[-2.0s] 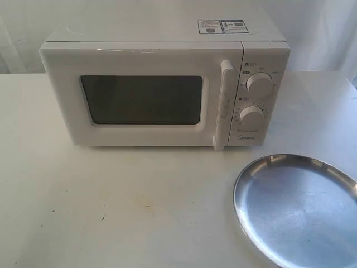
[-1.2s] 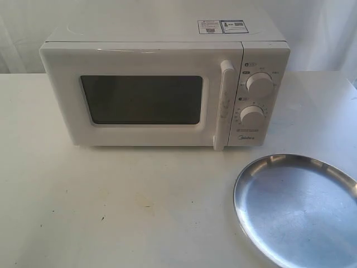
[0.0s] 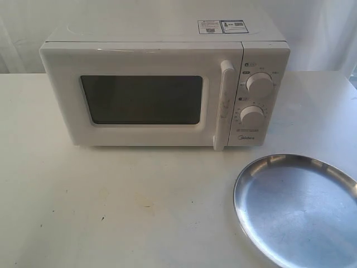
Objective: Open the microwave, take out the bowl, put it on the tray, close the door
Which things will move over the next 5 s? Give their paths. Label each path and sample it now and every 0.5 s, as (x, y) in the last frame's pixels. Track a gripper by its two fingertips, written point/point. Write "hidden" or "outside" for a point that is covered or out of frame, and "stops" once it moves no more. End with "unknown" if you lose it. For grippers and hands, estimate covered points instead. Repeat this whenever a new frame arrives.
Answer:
white microwave door: (143, 96) (143, 96) (143, 96) (143, 96) (143, 96) (143, 96) (143, 97) (143, 99) (142, 109) (139, 117) (138, 118)
robot's right gripper: outside outside (234, 98)/(234, 98) (243, 109)/(244, 108) (232, 108)/(245, 95) (206, 113)/(217, 100) (204, 115)/(214, 103) (215, 111)/(219, 106) (219, 135)/(221, 129) (241, 144)/(241, 144) (248, 101)/(248, 101)

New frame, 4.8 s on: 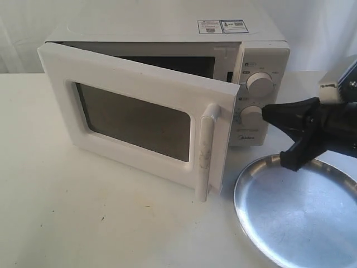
white microwave door: (139, 118) (138, 118) (122, 135) (62, 157) (39, 162) stops
cream patterned bowl: hidden hidden (131, 96) (131, 96) (131, 96) (131, 96) (131, 96) (131, 96) (134, 92) (137, 90) (166, 96)
robot's right gripper: (261, 111)/(261, 111) (233, 109)/(233, 109) (209, 146)/(209, 146) (203, 138)/(203, 138) (179, 141)/(179, 140) (178, 126)/(179, 126) (144, 115)/(144, 115) (126, 113)/(136, 92) (121, 113)/(130, 93) (123, 114)/(125, 109) (128, 112)/(129, 110)

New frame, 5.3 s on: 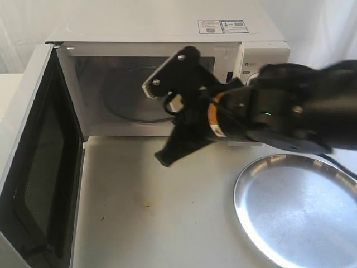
white microwave door: (38, 161) (38, 161) (38, 161) (38, 161) (38, 161) (38, 161) (38, 161) (38, 161) (38, 161) (38, 161) (58, 157)
cream patterned bowl: (196, 103) (320, 195) (320, 203) stops
robot's right gripper: (172, 122)/(174, 119) (291, 207)/(294, 205) (289, 212)/(292, 210) (288, 215)/(293, 212) (277, 199)/(296, 192) (275, 180)/(281, 178) (201, 121)/(201, 121) (59, 12)/(59, 12) outside outside outside

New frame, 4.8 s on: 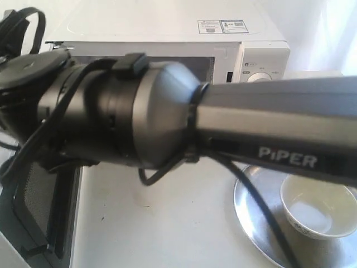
white microwave door: (38, 161) (89, 152) (143, 96) stops
robot's right gripper: outside (61, 71)/(61, 71) (201, 36)/(201, 36) (173, 31)/(173, 31) outside outside outside outside outside outside outside

